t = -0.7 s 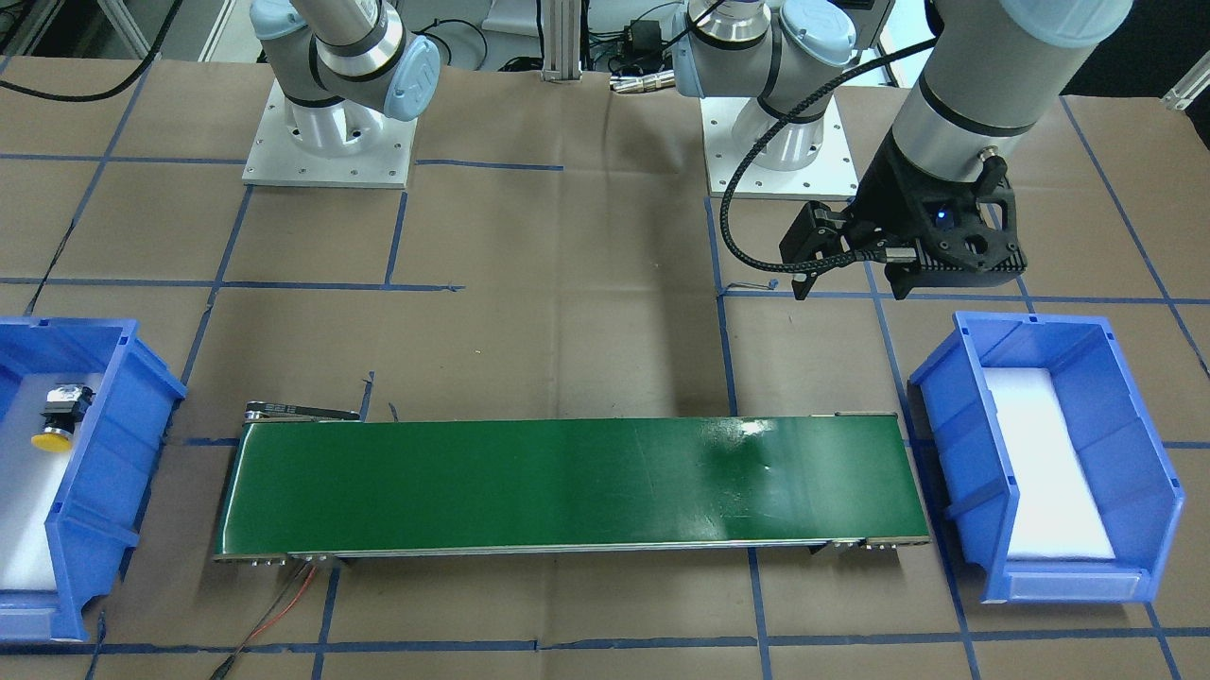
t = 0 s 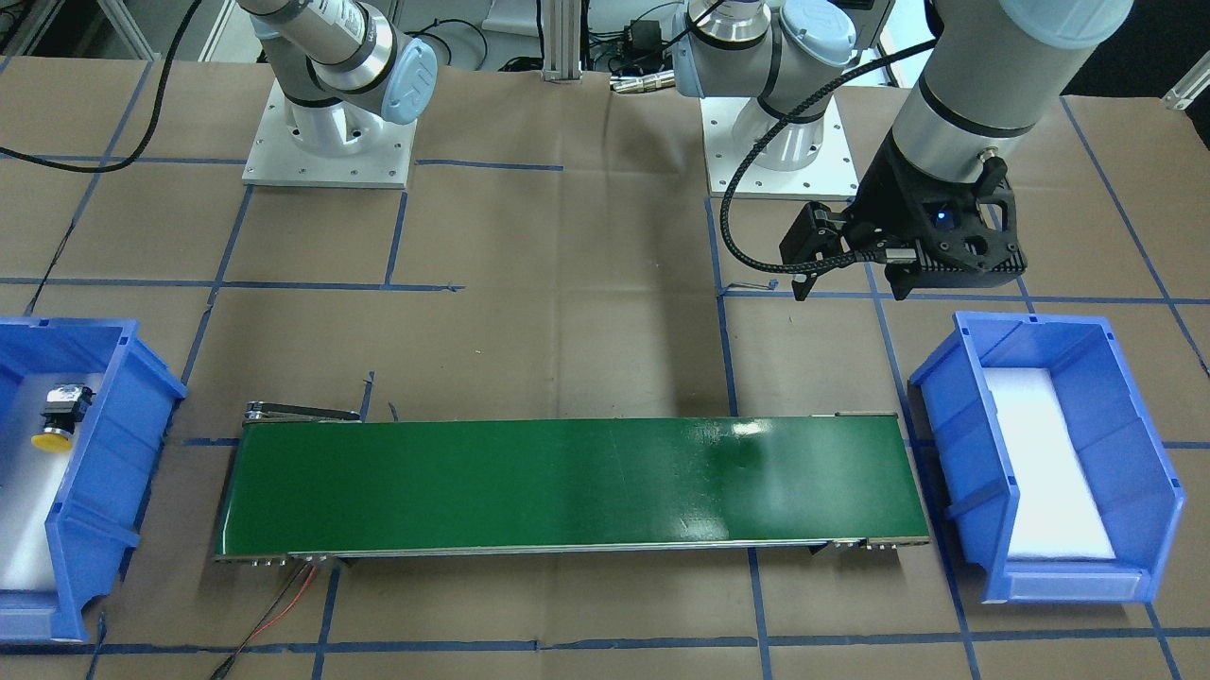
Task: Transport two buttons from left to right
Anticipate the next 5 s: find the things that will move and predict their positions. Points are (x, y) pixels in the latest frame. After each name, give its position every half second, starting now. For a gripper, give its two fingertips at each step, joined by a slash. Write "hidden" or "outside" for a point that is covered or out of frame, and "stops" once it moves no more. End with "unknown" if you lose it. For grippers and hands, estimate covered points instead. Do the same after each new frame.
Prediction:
robot's right gripper: outside (33, 501)/outside (55, 497)/(8, 500) (49, 487)/outside outside (37, 385)/outside (277, 317)/(172, 320) (358, 262)/(258, 265) (352, 234)/(254, 236) stops

